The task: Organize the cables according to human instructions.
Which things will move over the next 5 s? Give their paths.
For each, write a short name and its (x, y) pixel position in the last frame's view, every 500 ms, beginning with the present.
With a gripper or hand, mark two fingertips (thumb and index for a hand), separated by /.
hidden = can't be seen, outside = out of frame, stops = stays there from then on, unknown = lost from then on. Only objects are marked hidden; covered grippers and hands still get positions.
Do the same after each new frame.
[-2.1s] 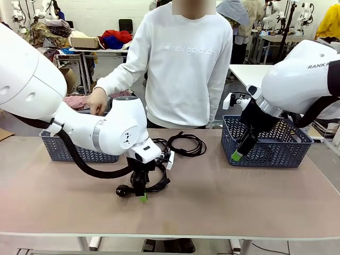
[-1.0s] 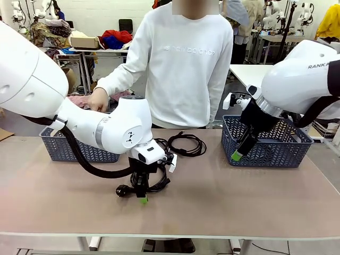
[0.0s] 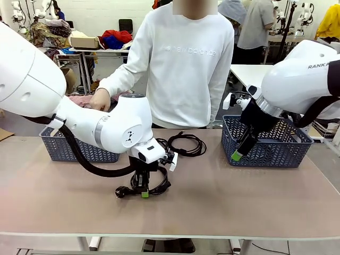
coiled black power cable: (145, 182) (147, 171) (142, 143) (141, 136) (140, 136) (122, 126) (104, 115) (93, 117) (91, 121) (91, 145) (91, 145)
hand on the left: (105, 113)/(97, 120) outside outside outside outside outside (137, 133)/(134, 140) stops
hand on the right: (207, 132)/(209, 138) (207, 132)/(209, 138) (206, 132)/(208, 138) (204, 132)/(207, 138) (202, 132)/(204, 138) (200, 132)/(202, 138) stops
robot's left gripper: (146, 196)/(147, 193) (149, 181)/(150, 178) (144, 151)/(145, 148) (144, 145)/(145, 142) (144, 145)/(145, 143) (125, 131)/(126, 128) (102, 122)/(104, 119) (92, 123)/(94, 121) (91, 126)/(92, 124) (89, 128)/(93, 120) (86, 129)/(94, 116)

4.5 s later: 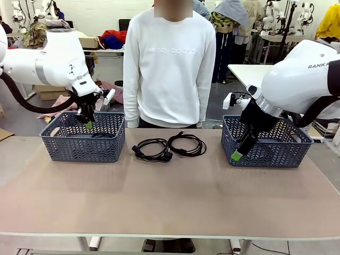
hand on the right: (197, 133)/(199, 139) (197, 133)/(199, 139) (197, 133)/(199, 139) (197, 133)/(199, 139) (197, 133)/(199, 139) (197, 133)/(199, 139) (197, 133)/(199, 139) (197, 133)/(199, 139) (218, 123)/(222, 129) (239, 112)/(246, 118) (250, 105)/(258, 111)
robot's left gripper: (89, 128)/(93, 120) (86, 129)/(94, 116) (86, 129)/(94, 116) (88, 129)/(95, 116) (94, 130)/(100, 116) (111, 143)/(113, 128) (119, 156)/(118, 140) stops

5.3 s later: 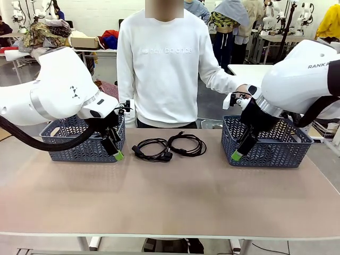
hand on the right: (248, 104)/(256, 111) (246, 103)/(254, 110) (249, 103)/(257, 111) (252, 105)/(260, 113) (254, 107)/(261, 115) (254, 108)/(261, 115) stops
robot's right gripper: (240, 145)/(234, 159) (240, 145)/(234, 159) (240, 145)/(234, 159) (238, 143)/(232, 156) (223, 135)/(212, 146) (210, 134)/(197, 145) (208, 134)/(196, 144) (208, 134)/(196, 145) (201, 136)/(188, 146) (193, 136)/(180, 145) (189, 136)/(175, 144)

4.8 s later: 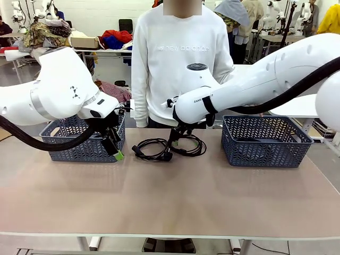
thin coiled black cable: (187, 145) (187, 145) (187, 145) (187, 145) (187, 145) (187, 145) (187, 145) (188, 143) (189, 142) (189, 135) (192, 121)
hand on the right: (256, 109)/(262, 117) (256, 109)/(263, 117) (257, 109)/(264, 117) (258, 109)/(265, 118) (260, 110)/(267, 120) (260, 110)/(267, 120) (260, 110)/(267, 120) (259, 110)/(265, 119) (256, 108)/(262, 116) outside (213, 120)/(215, 126)
robot's right gripper: (190, 135)/(176, 144) (188, 136)/(174, 144) (188, 136)/(174, 144) (188, 139)/(174, 147) (188, 142)/(174, 150) (187, 143)/(174, 151) (184, 146)/(176, 150) (180, 148)/(179, 149) (180, 148)/(179, 149) (180, 140)/(179, 141) (184, 128)/(183, 129)

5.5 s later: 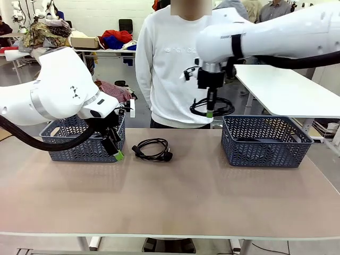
thin coiled black cable: (212, 107) (227, 108) (232, 109) (235, 109) (253, 114) (260, 122) (258, 129) (257, 148) stops
robot's right gripper: (209, 116)/(209, 117) (231, 117)/(231, 118) (232, 118)/(232, 119) (237, 118)/(237, 119) (256, 123)/(256, 125) (263, 132)/(263, 133) (261, 133)/(263, 136) (260, 128)/(264, 136) (259, 122)/(265, 133) (259, 122)/(264, 132) (259, 116)/(260, 126)

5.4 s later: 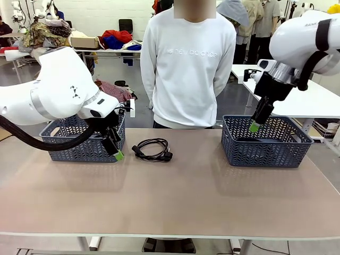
hand on the left: outside outside outside (138, 124)/(133, 130) (102, 104)/(94, 108) (97, 103)/(88, 109) (105, 111)/(98, 119) (104, 113)/(98, 121) stops
robot's left gripper: (120, 157)/(120, 141) (120, 158)/(120, 141) (120, 158)/(120, 141) (120, 158)/(120, 141) (120, 158)/(120, 141) (120, 158)/(120, 141) (120, 158)/(120, 141) (126, 153)/(128, 135) (139, 153)/(143, 137) (141, 157)/(147, 142) (142, 157)/(148, 142)
robot's right gripper: (254, 121)/(252, 131) (247, 129)/(242, 140) (245, 134)/(239, 144) stops

